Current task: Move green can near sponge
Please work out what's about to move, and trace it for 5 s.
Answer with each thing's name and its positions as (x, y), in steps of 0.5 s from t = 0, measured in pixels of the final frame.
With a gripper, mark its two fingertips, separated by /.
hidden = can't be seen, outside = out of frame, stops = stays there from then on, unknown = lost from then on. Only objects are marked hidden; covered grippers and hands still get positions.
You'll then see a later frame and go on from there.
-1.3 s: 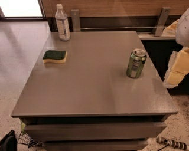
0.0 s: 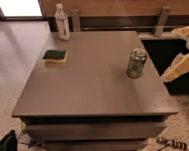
green soda can: (136, 63) (136, 63) (136, 63) (136, 63) (136, 63) (136, 63) (136, 63) (135, 63) (128, 56) (113, 45) (94, 39)
white robot gripper with yellow fingers: (163, 79)/(173, 32) (158, 77)/(170, 36) (152, 77)/(164, 45) (143, 78)/(154, 48) (136, 76)/(146, 49) (131, 71)/(140, 51) (130, 67)/(137, 54) (129, 66)/(136, 55) (122, 58)/(128, 47) (107, 47)/(114, 36) (88, 41)/(95, 31)

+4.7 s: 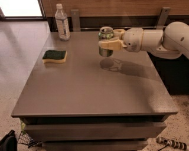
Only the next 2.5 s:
green soda can: (106, 42) (90, 39) (81, 40) (76, 44) (75, 45) (74, 44)
white robot gripper with yellow fingers: (100, 44)/(107, 33) (85, 41)/(92, 31) (75, 41)/(82, 32) (70, 45)/(77, 35) (68, 46)/(75, 36) (68, 45)/(75, 36)

